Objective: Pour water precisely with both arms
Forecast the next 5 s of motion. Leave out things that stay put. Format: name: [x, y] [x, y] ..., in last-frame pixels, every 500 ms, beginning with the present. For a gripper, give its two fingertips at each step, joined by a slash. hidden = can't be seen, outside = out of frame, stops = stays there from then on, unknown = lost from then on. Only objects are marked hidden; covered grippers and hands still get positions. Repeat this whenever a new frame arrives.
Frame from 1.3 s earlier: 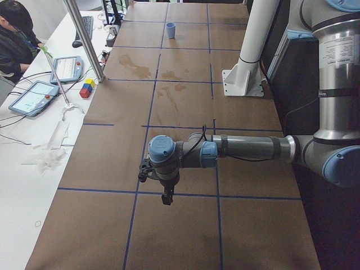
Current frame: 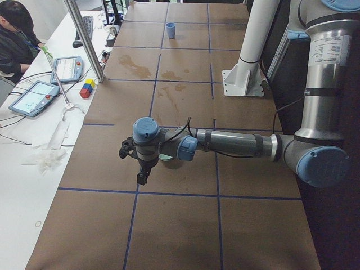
light green bowl: [165, 154] [165, 154] [165, 154] [165, 151] [163, 142] [161, 134] [164, 105] [167, 82] [170, 76] [172, 77] [173, 78]
robot's left gripper: [145, 182]/[154, 164] [154, 171]/[158, 154] [163, 168]/[165, 152] [166, 166]/[167, 155] [167, 160]/[167, 159] [163, 142]/[163, 142] [163, 108]/[163, 107] [170, 89]/[170, 89] [173, 84]/[173, 83] [174, 85]/[174, 84] [174, 87]/[174, 81]

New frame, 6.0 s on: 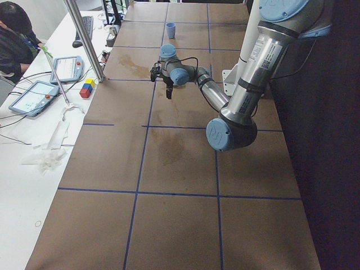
robot's right gripper: [184, 5]/[182, 1] [181, 11]/[181, 7] [181, 19]/[181, 14] [183, 25]/[183, 20] [182, 32]/[182, 26] [181, 37]/[181, 32] [180, 40]/[179, 33] [175, 37]/[175, 30] [171, 36]/[171, 30] stops

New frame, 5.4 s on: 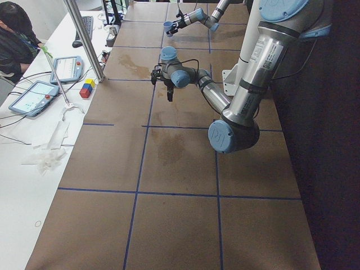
blue cup: [168, 29] [165, 26] [163, 27] [159, 32] [162, 44] hidden hidden hidden hidden hidden hidden
robot's right gripper: [168, 35]/[168, 30] [166, 32]/[166, 27] [162, 33]/[162, 28] [159, 40]/[158, 34] [162, 52]/[161, 46] [167, 60]/[166, 52] stops

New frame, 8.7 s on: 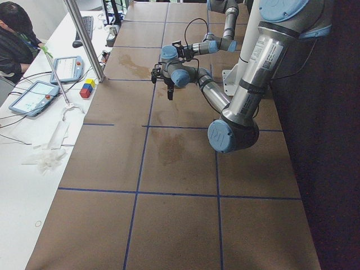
blue cup: hidden hidden [173, 49] [172, 45] [170, 38] [170, 32] [170, 28] [170, 27] [169, 29] stops
robot's right gripper: [170, 61]/[168, 50] [170, 59]/[168, 49] [171, 59]/[169, 49] [170, 58]/[169, 52] [169, 47]/[169, 42] [171, 35]/[171, 30] [170, 32]/[170, 27] [169, 33]/[170, 28] stops

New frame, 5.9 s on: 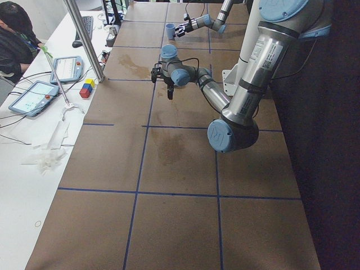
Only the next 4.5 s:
robot's left gripper: [171, 100]/[172, 88] [171, 99]/[172, 88] [172, 99]/[173, 87] [172, 98]/[172, 87] [173, 96]/[173, 85] [175, 92]/[175, 81] [177, 84]/[176, 73] [178, 83]/[176, 72] [180, 85]/[178, 74] [177, 86]/[174, 76]
robot's right gripper: [174, 38]/[175, 33] [180, 38]/[180, 33] [184, 33]/[183, 29] [184, 29]/[183, 25] [181, 22]/[180, 18] [177, 12]/[175, 7] [181, 7]/[179, 3] [183, 6]/[182, 2] outside outside

